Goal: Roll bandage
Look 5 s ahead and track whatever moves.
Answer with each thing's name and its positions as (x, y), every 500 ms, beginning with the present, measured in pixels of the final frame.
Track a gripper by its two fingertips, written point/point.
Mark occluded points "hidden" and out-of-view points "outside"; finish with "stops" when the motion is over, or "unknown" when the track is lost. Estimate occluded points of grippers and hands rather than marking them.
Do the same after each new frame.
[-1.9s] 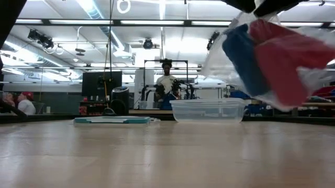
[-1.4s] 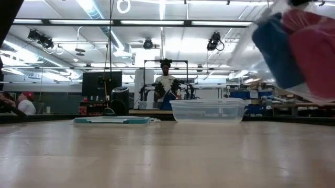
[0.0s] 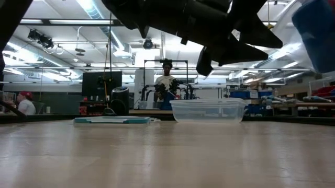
clear zip bag of rolled bandages: (330, 38) (329, 32) (311, 31) (308, 22) (305, 22) (286, 29) (272, 33) (271, 35) (245, 34) (234, 30) (243, 56)
robot's left gripper: (268, 56)/(282, 45) (276, 44)/(278, 42) (261, 16)/(261, 16) (243, 21)/(243, 21) (243, 20)/(243, 20) (240, 23)/(240, 23) outside (270, 13)/(270, 13) (218, 15)/(218, 15) (201, 24)/(201, 24) (206, 45)/(206, 45)
robot's right gripper: outside outside outside outside outside outside (291, 5)/(291, 5) (286, 7)/(285, 8) (268, 5)/(268, 5) outside/(229, 2) (248, 18)/(246, 21)

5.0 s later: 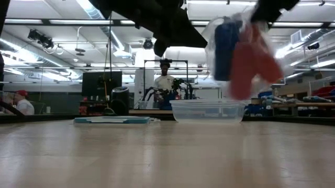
clear zip bag of rolled bandages: (243, 56) (231, 66) (222, 72) (207, 70) (194, 64) (210, 66) (225, 68) (233, 64) (231, 65) stops
robot's left gripper: (206, 45)/(206, 45) (206, 45)/(206, 45) (206, 47)/(206, 47) (205, 48)/(205, 48) (207, 43)/(207, 43) (211, 36)/(211, 36) (211, 35)/(211, 35) (212, 34)/(212, 34) stops
robot's right gripper: (248, 18)/(246, 21) (259, 21)/(253, 29) (230, 15)/(224, 24) (218, 47)/(213, 52) (211, 41)/(209, 46) (224, 29)/(222, 35) (242, 30)/(237, 36) (250, 30)/(246, 36) (254, 28)/(249, 35) (247, 24)/(244, 32) (244, 36)/(242, 39)

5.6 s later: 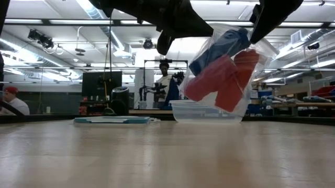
clear zip bag of rolled bandages: (228, 67) (228, 66) (233, 57) (232, 49) (218, 55) (211, 61) (210, 61) (214, 60) (217, 59) (233, 62) (222, 66)
robot's left gripper: (213, 32)/(213, 32) (213, 33)/(213, 33) (214, 29)/(214, 29) (223, 9)/(223, 9) (195, 32)/(195, 32) (195, 33)/(195, 33) (193, 30)/(193, 30) (193, 21)/(193, 21) (196, 27)/(198, 20) (200, 22)/(205, 8) (210, 4)/outside
robot's right gripper: (257, 41)/(256, 42) (270, 44)/(268, 45) (277, 35)/(271, 41) (279, 0)/(274, 8) (271, 20)/(269, 26) (236, 21)/(234, 29) (235, 21)/(234, 29) (237, 28)/(236, 34) (244, 36)/(244, 36) (254, 38)/(254, 38) (244, 41)/(244, 41)

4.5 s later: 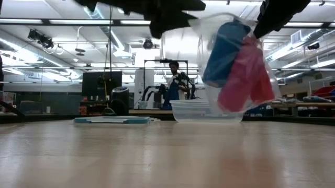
clear zip bag of rolled bandages: (233, 62) (222, 66) (215, 63) (224, 65) (232, 61) (241, 54) (254, 43) (261, 32) (252, 32) (237, 37) (226, 42)
robot's left gripper: (200, 22)/(205, 8) (210, 4)/outside (212, 20)/(217, 5) (210, 33)/(217, 24) (214, 39)/(217, 36) (218, 34)/(218, 34) (225, 29)/(225, 28) (226, 27)/(227, 25) (216, 12)/(217, 2) (194, 7)/outside (188, 23)/(188, 16)
robot's right gripper: (254, 38)/(254, 38) (244, 41)/(244, 41) (235, 39)/(235, 39) (231, 36)/(231, 36) (227, 31)/(227, 31) (222, 18)/(222, 18) (220, 9)/(220, 9) (219, 8)/(219, 8) (225, 4)/(225, 4) (234, 8)/(234, 8) (234, 7)/(234, 7)

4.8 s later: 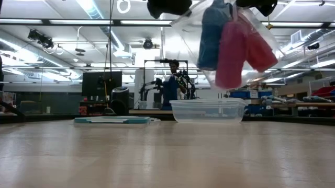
clear zip bag of rolled bandages: (228, 41) (224, 44) (220, 47) (210, 52) (205, 52) (203, 51) (217, 60) (217, 62) (206, 56) (203, 54) (212, 61)
robot's left gripper: (190, 16)/(190, 7) (191, 27)/(192, 23) (191, 22)/(191, 22) (185, 19)/(185, 19) (185, 19)/(185, 19) (190, 16)/(190, 16) (188, 19)/(188, 18) (205, 1)/outside (219, 15)/(225, 6) (216, 21)/(220, 15) (220, 21)/(221, 20)
robot's right gripper: (235, 7)/(235, 7) (233, 1)/(233, 1) (237, 8)/(237, 8) (241, 7)/(238, 15) (242, 9)/(240, 17) (239, 24)/(236, 31) (237, 28)/(237, 28) (237, 33)/(237, 33) (227, 29)/(227, 29) (222, 25)/(222, 25) (223, 26)/(223, 26)

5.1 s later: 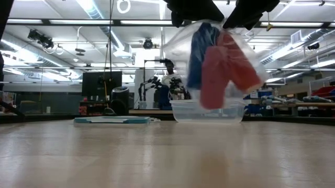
clear zip bag of rolled bandages: (215, 63) (220, 67) (215, 67) (221, 66) (218, 64) (216, 63) (215, 62) (215, 63) (214, 63) (213, 62) (239, 61)
robot's left gripper: (221, 23)/(222, 22) (213, 29)/(214, 28) (193, 37)/(193, 36) (177, 46)/(177, 45) (170, 48)/(170, 48) (184, 42)/(185, 35) (179, 43)/(179, 40) (173, 44)/(173, 43) (167, 45)/(166, 43) (153, 56)/(151, 49) (167, 50)/(165, 41)
robot's right gripper: (224, 26)/(224, 26) (227, 29)/(227, 29) (230, 30)/(229, 30) (230, 26)/(230, 26) (230, 25)/(230, 25) (232, 25)/(232, 25) (232, 25)/(232, 25) (231, 25)/(231, 25) (231, 25)/(231, 25) (232, 26)/(232, 26) (245, 26)/(245, 26)

